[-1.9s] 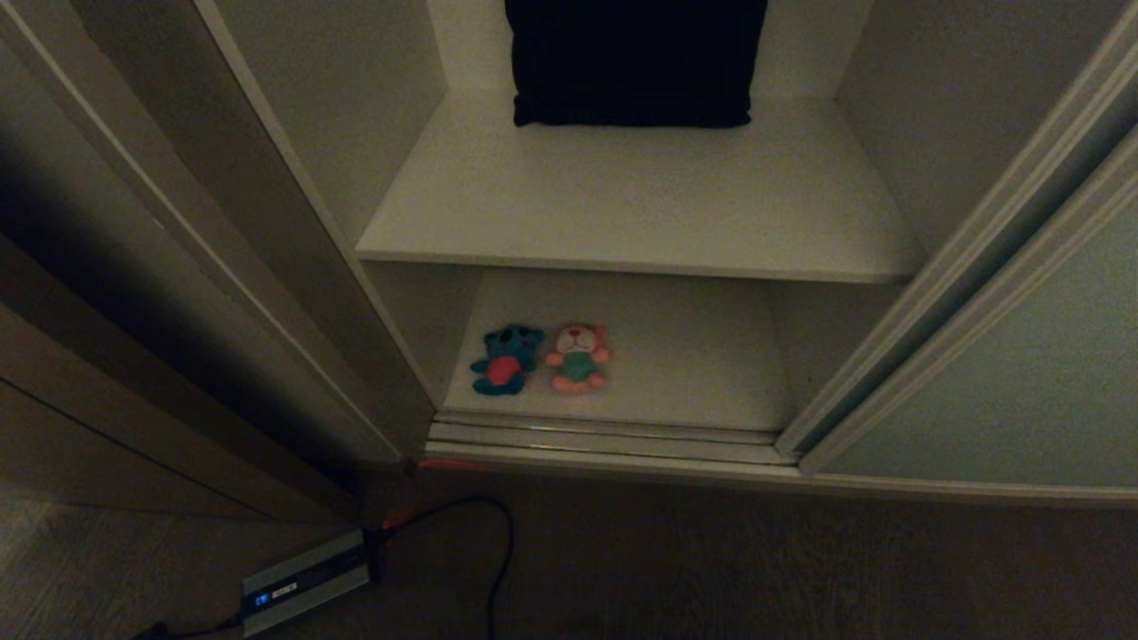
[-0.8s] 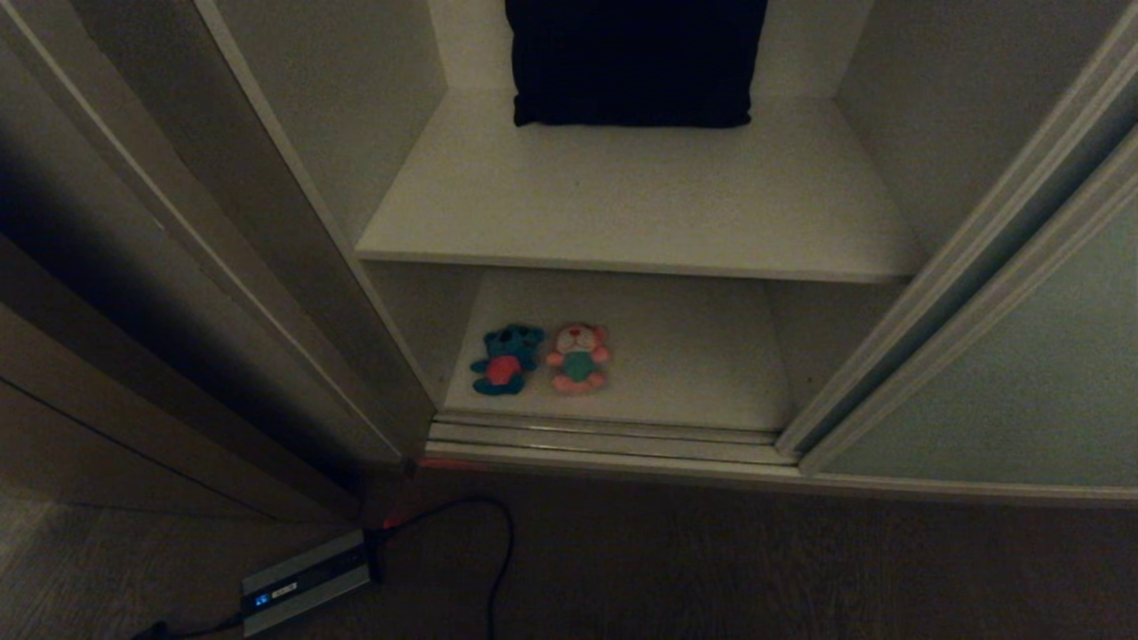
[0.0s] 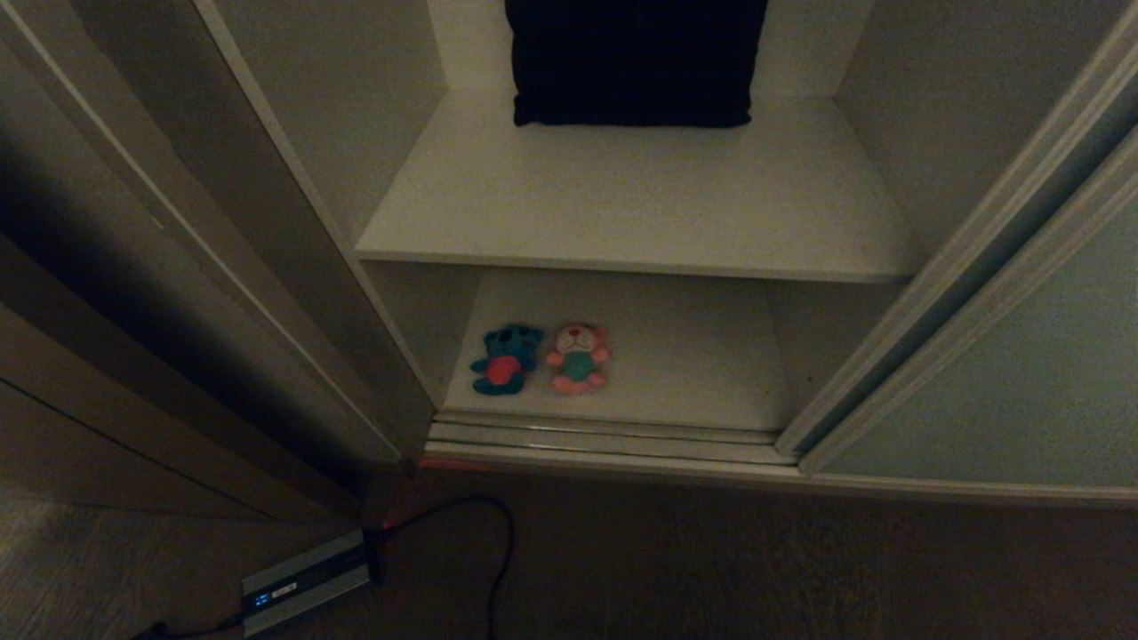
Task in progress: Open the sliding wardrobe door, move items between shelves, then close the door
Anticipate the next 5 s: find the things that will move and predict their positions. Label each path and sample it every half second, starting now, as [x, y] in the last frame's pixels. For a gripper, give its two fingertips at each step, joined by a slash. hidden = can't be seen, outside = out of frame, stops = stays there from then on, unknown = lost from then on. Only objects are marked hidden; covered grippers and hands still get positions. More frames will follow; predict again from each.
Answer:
right gripper: outside outside outside outside outside [1117, 246]/[1121, 252] [1110, 243]/[1111, 249] [1103, 238]/[1099, 245] [1077, 237]/[1073, 244] [1036, 239]/[1031, 247] [1062, 241]/[1058, 249]

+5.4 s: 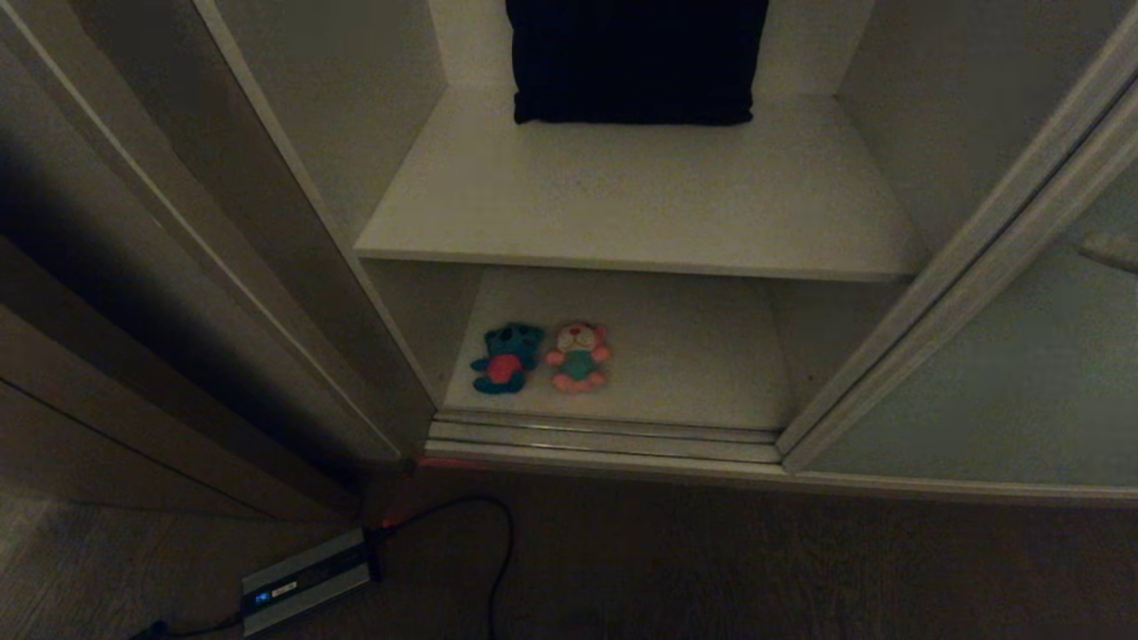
pale green sliding wardrobe door: [1019, 350] [1019, 350] [1019, 349] [1017, 345] [1009, 327] [982, 292] [934, 260] [888, 243] [841, 231] [806, 225] [789, 222]
right gripper: [1083, 244]/[1079, 251] [1075, 245]/[1072, 252] [1064, 242]/[1061, 250] [1045, 243]/[1042, 250] [998, 240]/[994, 247] [916, 228]/[913, 236] [957, 218]/[953, 226] [1102, 213]/[1099, 220] outside outside outside

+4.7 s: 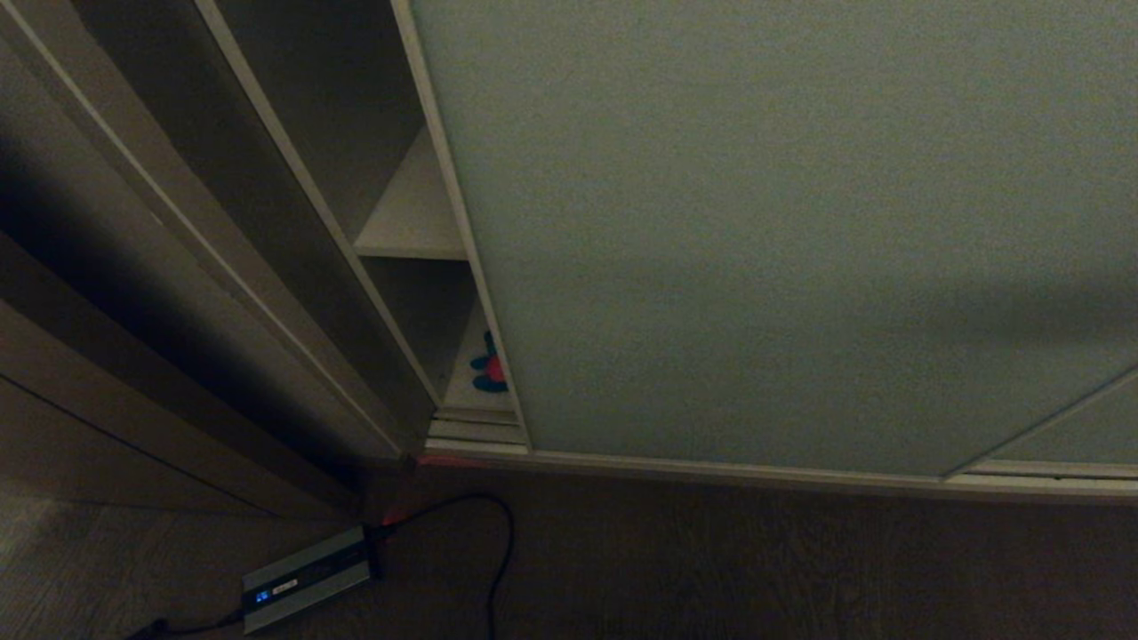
pale green sliding wardrobe door: [793, 222] [785, 221] [777, 220] [769, 218] [761, 217] [729, 212] [697, 208] [670, 204] [659, 202] stops

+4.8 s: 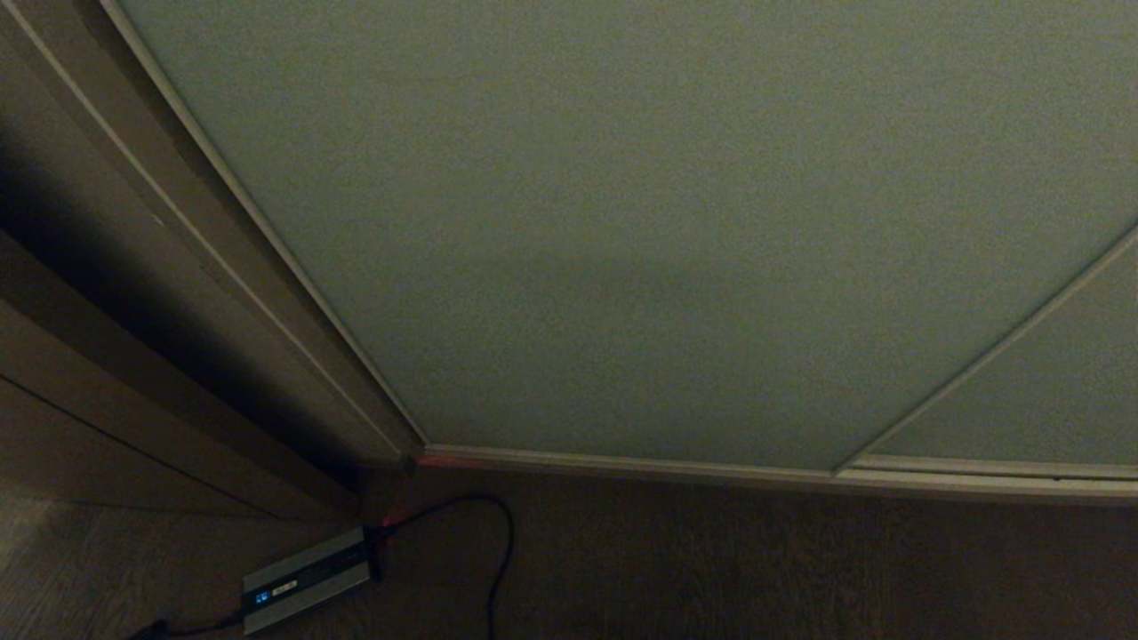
pale green sliding wardrobe door: [654, 201] [654, 201] [654, 201] [654, 201] [654, 201] [654, 201] [654, 201] [654, 201] [654, 201] [657, 202] [683, 206]

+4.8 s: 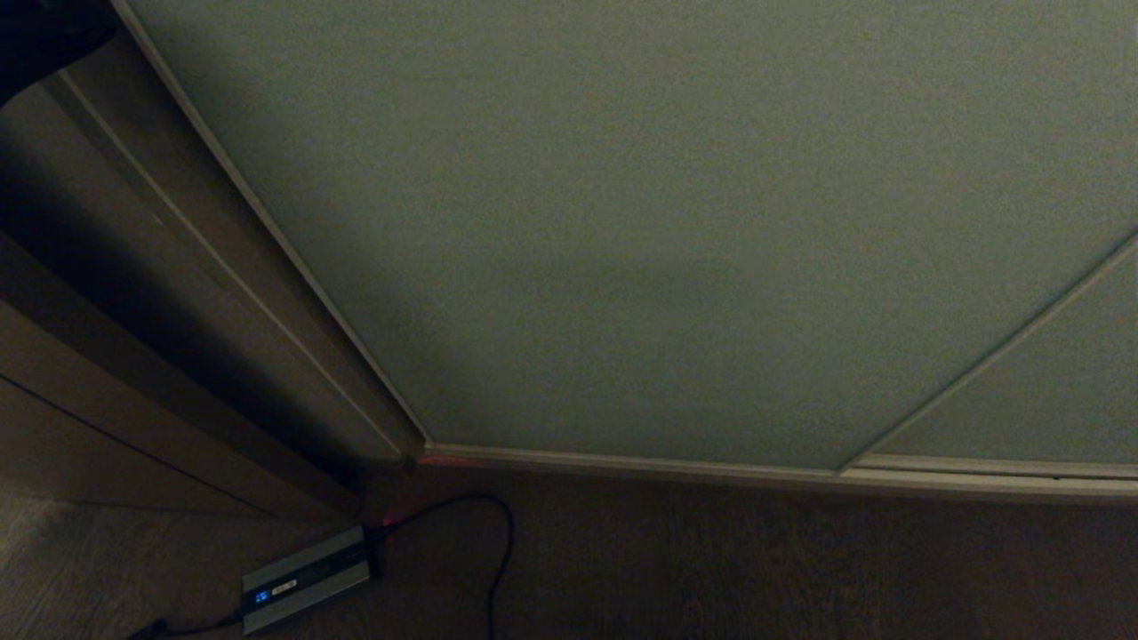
pale green sliding wardrobe door: [660, 203] [718, 211] [777, 220] [841, 230] [903, 247] [942, 262] [973, 284] [1002, 321] [1025, 362] [1040, 373] [1044, 366]
blue plush koala with pink belly: hidden hidden hidden [509, 359] [509, 359] [509, 359] [508, 355] [505, 342] [498, 312] [491, 280] [481, 245]
left gripper: outside outside outside [245, 12]/[252, 30] [91, 185]/[100, 203] outside outside outside outside outside outside

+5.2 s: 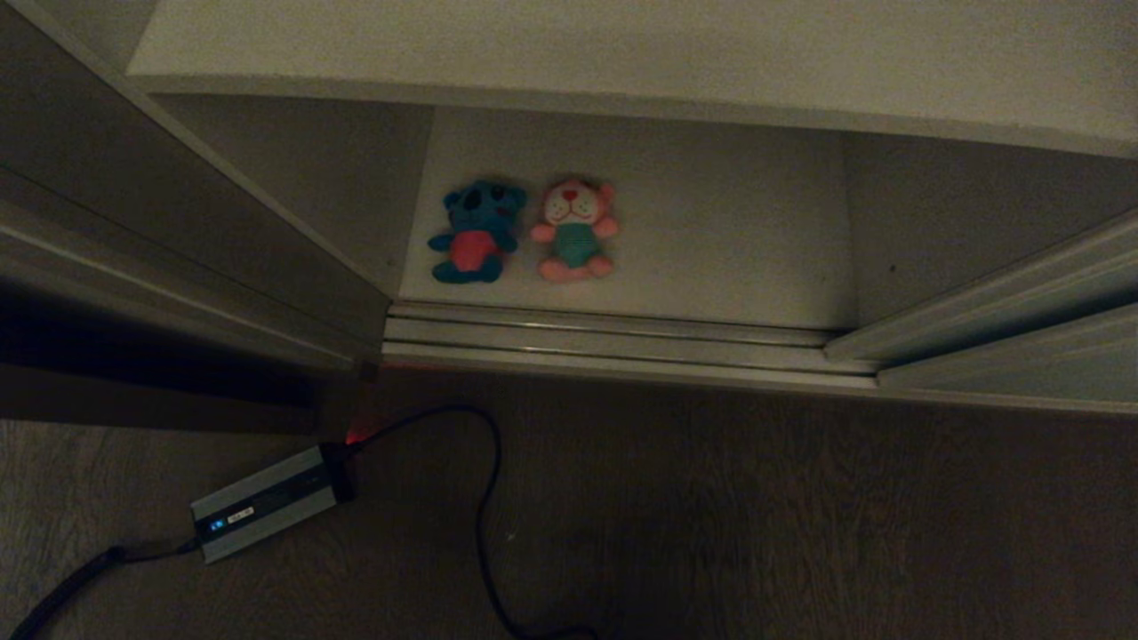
blue plush koala with pink belly: [477, 231] [463, 191] [453, 164] [452, 160] [452, 160] [452, 160] [452, 160] [452, 157] [452, 150] [457, 132] [456, 119]
left gripper: outside outside outside outside outside [347, 329]/[393, 343] [366, 277]/[421, 284] [388, 223]/[452, 222] [403, 196]/[472, 191] [420, 189]/[482, 190] [434, 182]/[461, 184]

